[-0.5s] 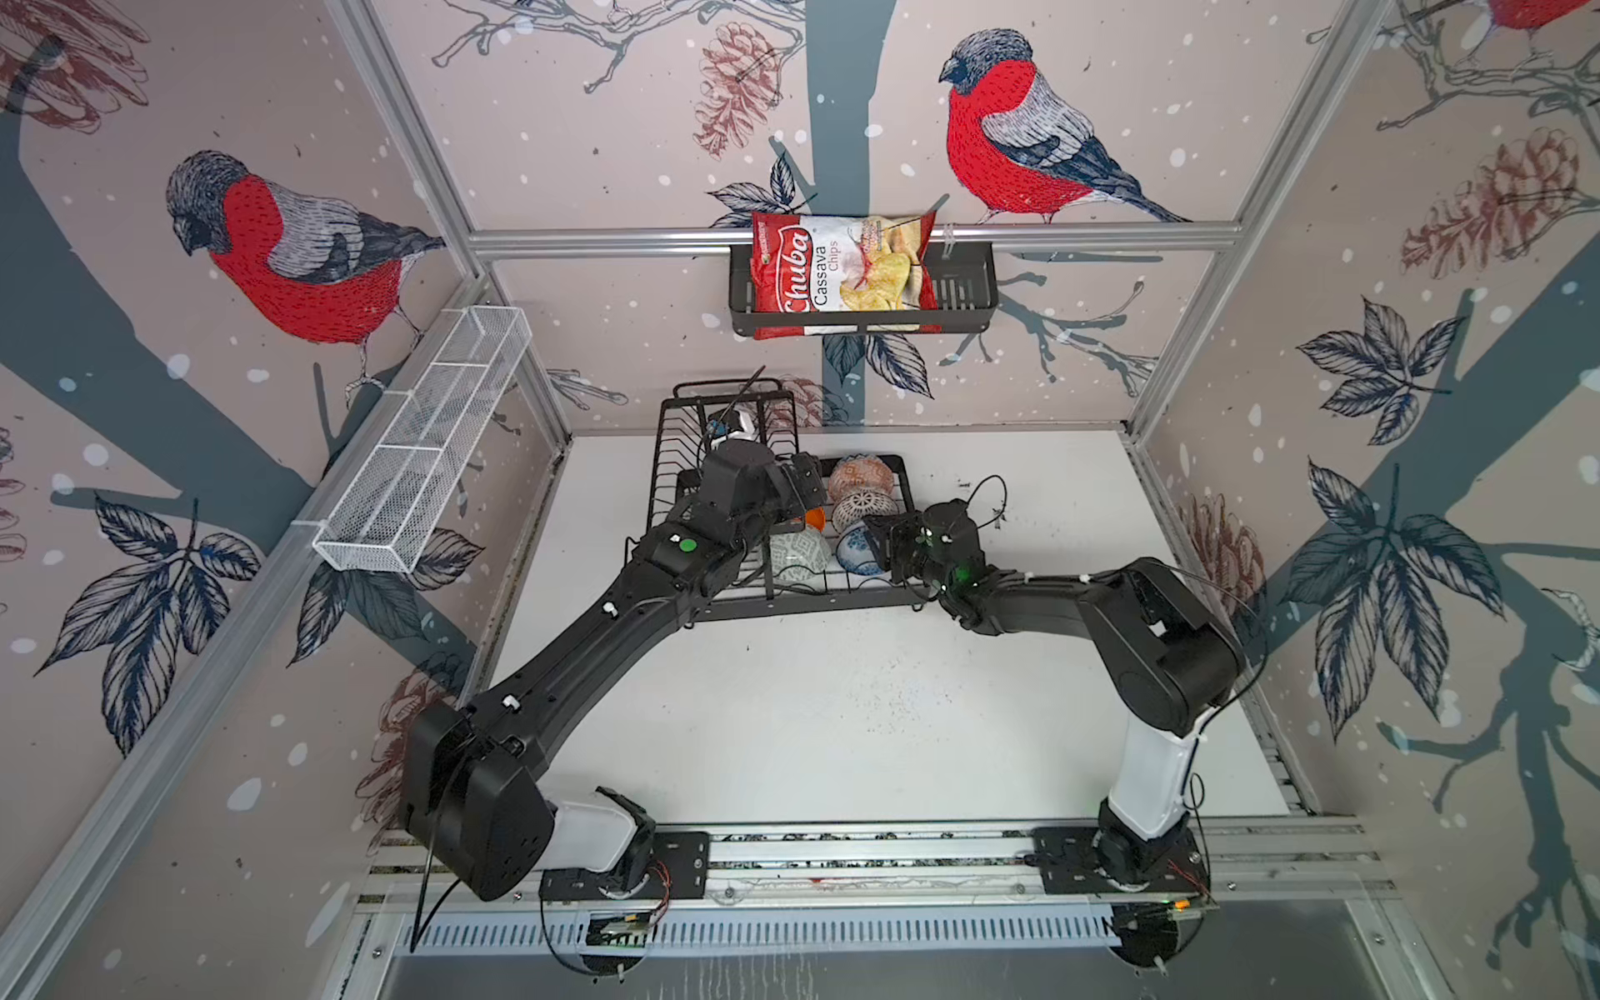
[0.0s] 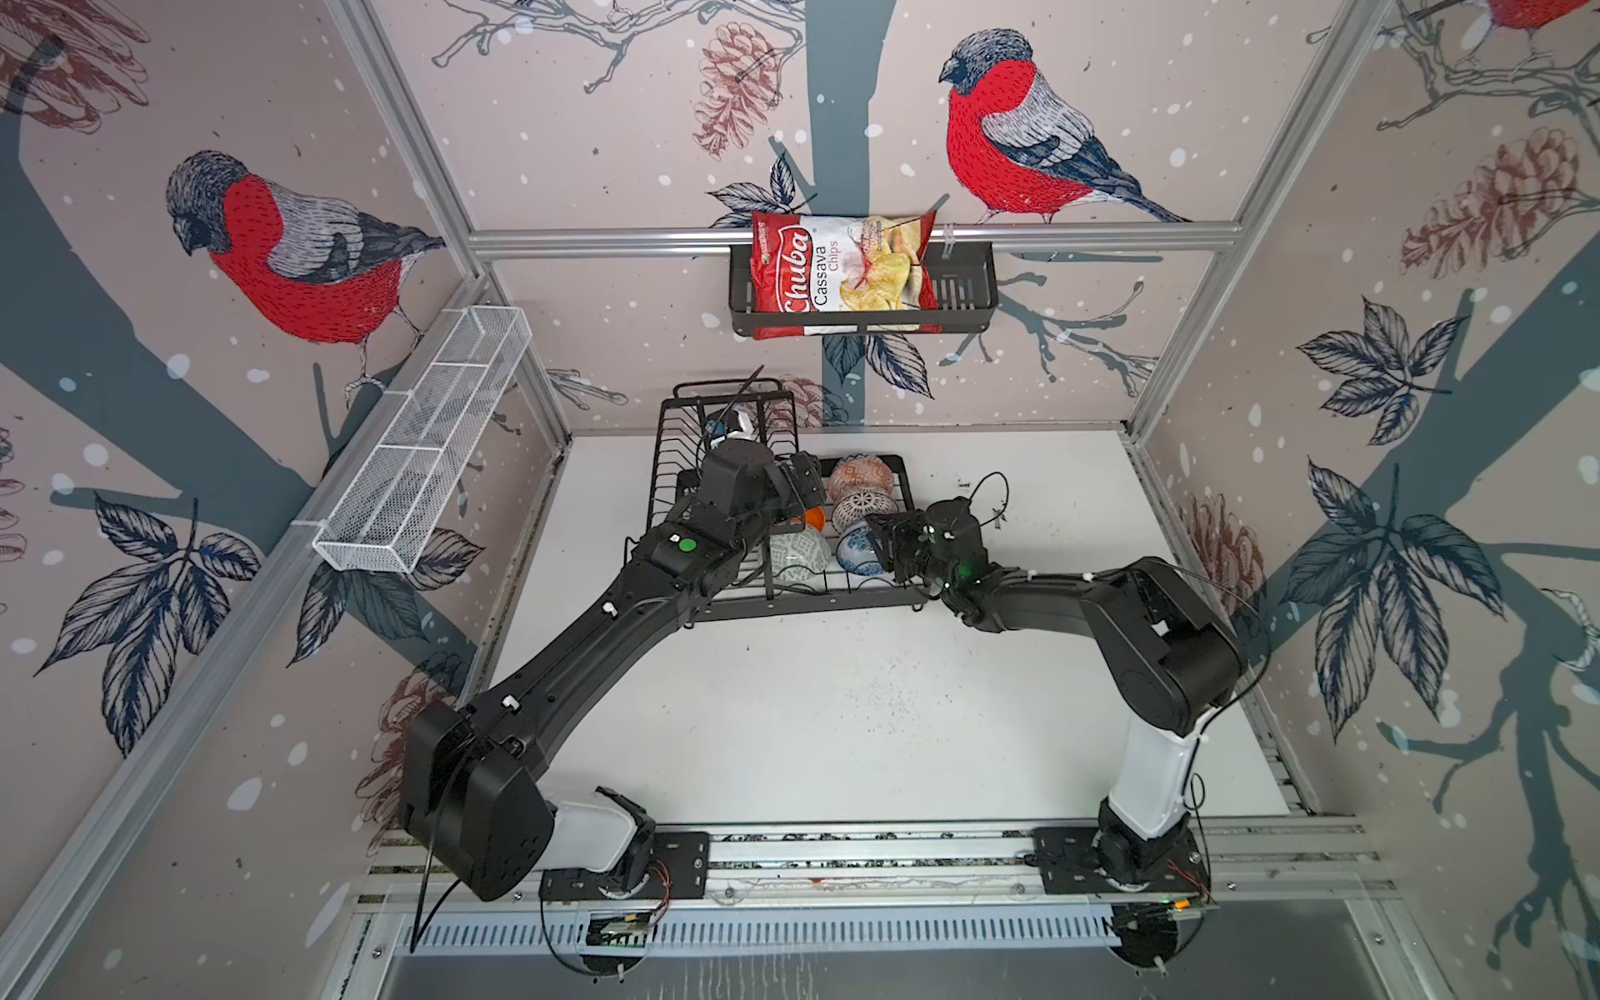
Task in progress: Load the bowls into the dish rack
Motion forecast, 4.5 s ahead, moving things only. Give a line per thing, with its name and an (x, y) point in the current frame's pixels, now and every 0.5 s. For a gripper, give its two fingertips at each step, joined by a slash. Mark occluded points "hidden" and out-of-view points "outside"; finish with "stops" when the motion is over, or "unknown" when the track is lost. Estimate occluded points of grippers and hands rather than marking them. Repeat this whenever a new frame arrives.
robot's left gripper: (758, 482)/(816, 461) (753, 479)/(812, 458) (714, 459)/(775, 436) (672, 439)/(732, 412) (576, 439)/(634, 402) (533, 539)/(587, 497) (540, 602)/(590, 560) (559, 592)/(616, 560) (588, 601)/(648, 582) (601, 557)/(664, 547)
robot's right gripper: (868, 516)/(869, 532) (867, 501)/(869, 523) (866, 497)/(870, 524) (863, 492)/(870, 531) (862, 466)/(876, 512) (946, 453)/(974, 493) (1075, 519)/(1132, 554) (1100, 569)/(1162, 601) (1091, 560)/(1153, 588) (1076, 552)/(1139, 574)

